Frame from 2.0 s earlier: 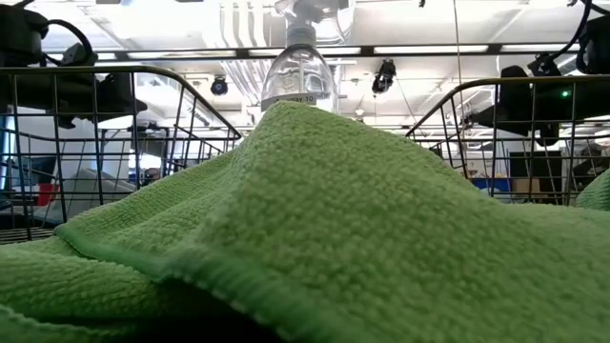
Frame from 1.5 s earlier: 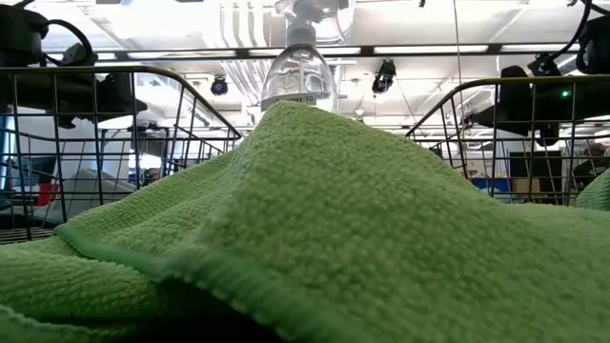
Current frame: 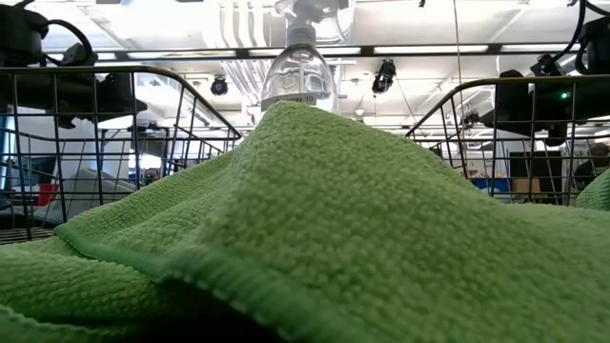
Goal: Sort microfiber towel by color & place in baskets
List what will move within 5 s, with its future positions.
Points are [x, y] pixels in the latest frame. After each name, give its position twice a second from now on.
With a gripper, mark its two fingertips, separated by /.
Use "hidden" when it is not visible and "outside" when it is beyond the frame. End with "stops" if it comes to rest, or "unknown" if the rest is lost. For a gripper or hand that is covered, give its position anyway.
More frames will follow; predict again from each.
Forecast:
robot's left gripper: [140, 111]/[147, 108] [140, 111]/[147, 108] [140, 111]/[147, 108] [140, 111]/[147, 108] [140, 111]/[147, 108] [140, 111]/[147, 108] [140, 108]/[147, 105] [140, 106]/[147, 103] [140, 101]/[146, 96] [145, 92]/[150, 85] [146, 70]/[148, 62]

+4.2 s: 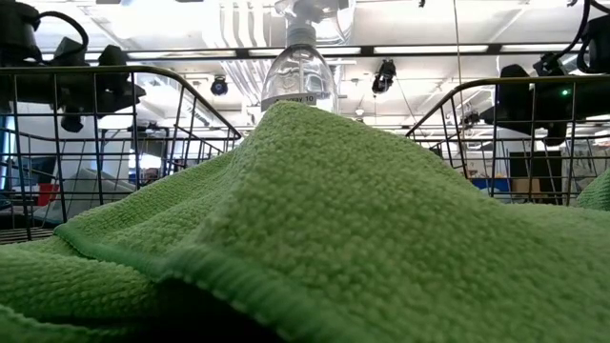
gray microfiber towel with tag: [95, 199] [95, 199] [95, 199] [95, 199] [95, 199] [95, 199] [95, 199] [95, 199] [95, 199] [98, 199] [111, 198]
robot's left gripper: [142, 100]/[147, 94] [143, 83]/[148, 76] [141, 43]/[143, 34] [167, 73]/[173, 69] [157, 125]/[164, 123] [151, 159]/[158, 158] [152, 184]/[159, 182] [154, 200]/[162, 198] [159, 202]/[167, 199] [176, 185]/[183, 182] [173, 202]/[180, 198]
robot's right gripper: [479, 129]/[483, 131] [478, 125]/[482, 128] [473, 118]/[477, 121] [467, 126]/[471, 127] [462, 149]/[466, 149] stops

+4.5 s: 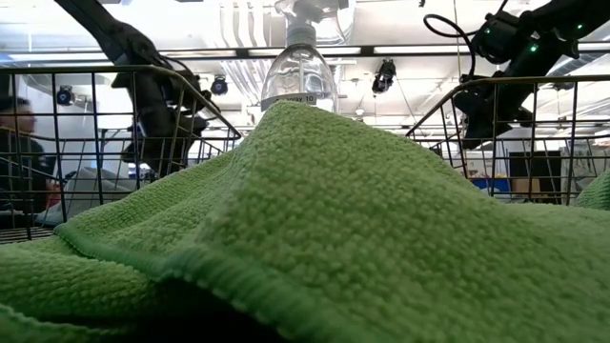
gray microfiber towel with tag: [98, 199] [111, 198] [124, 196] [149, 178] [164, 123] [179, 72] [189, 59] [125, 43] [123, 55] [75, 108] [65, 143]
robot's left gripper: [176, 185]/[183, 182] [173, 202]/[180, 198] [186, 200]/[187, 200] [191, 141]/[191, 141] [190, 55]/[190, 55] outside outside outside outside [95, 1]/[95, 1] [72, 49]/[72, 49]

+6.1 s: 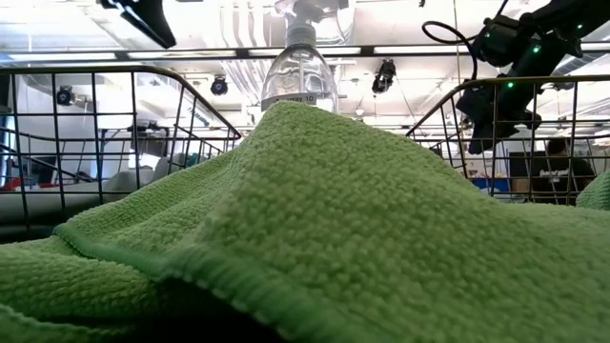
robot's left gripper: [167, 48]/[171, 47] [212, 70]/[217, 69] [246, 114]/[249, 114] [276, 146]/[278, 146] [296, 175]/[298, 173] [300, 187]/[302, 185] [312, 182]/[313, 180] [303, 206]/[303, 204] [312, 207]/[313, 206] [309, 196]/[311, 196] [305, 196]/[307, 196]

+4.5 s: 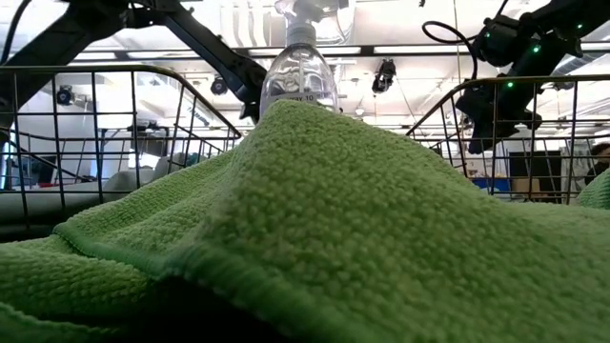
gray microfiber towel: hidden hidden hidden hidden hidden hidden hidden hidden [259, 86] [246, 61] [174, 82]
robot's left gripper: [309, 196]/[311, 196] [305, 196]/[307, 196] [307, 201]/[309, 200] [305, 215]/[307, 215] [306, 215]/[306, 215] [299, 209]/[299, 209] [308, 142]/[308, 142] [298, 88]/[298, 88] [269, 42]/[269, 42] outside outside

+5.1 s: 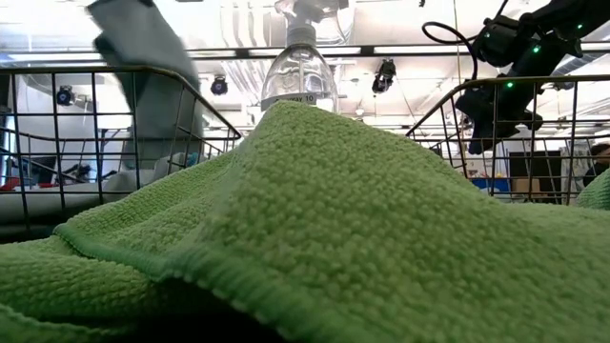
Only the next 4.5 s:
gray microfiber towel: [157, 90] [130, 88] [143, 71] [88, 85] [51, 128] [50, 128] [53, 150] [57, 177] stops
robot's left gripper: [146, 8]/[146, 8] [111, 5]/[110, 4] outside outside [37, 40]/[35, 39] [59, 7]/outside [85, 38]/[74, 20] [175, 22]/[176, 20] [168, 34]/[172, 36] [166, 46]/[169, 49]
robot's right gripper: [470, 153]/[474, 153] [470, 153]/[474, 153] [470, 152]/[474, 153] [470, 153]/[474, 153] [470, 153]/[474, 153] [470, 153]/[474, 153] [470, 153]/[474, 153] [470, 153]/[474, 153] [470, 160]/[474, 160] [471, 184]/[476, 183]

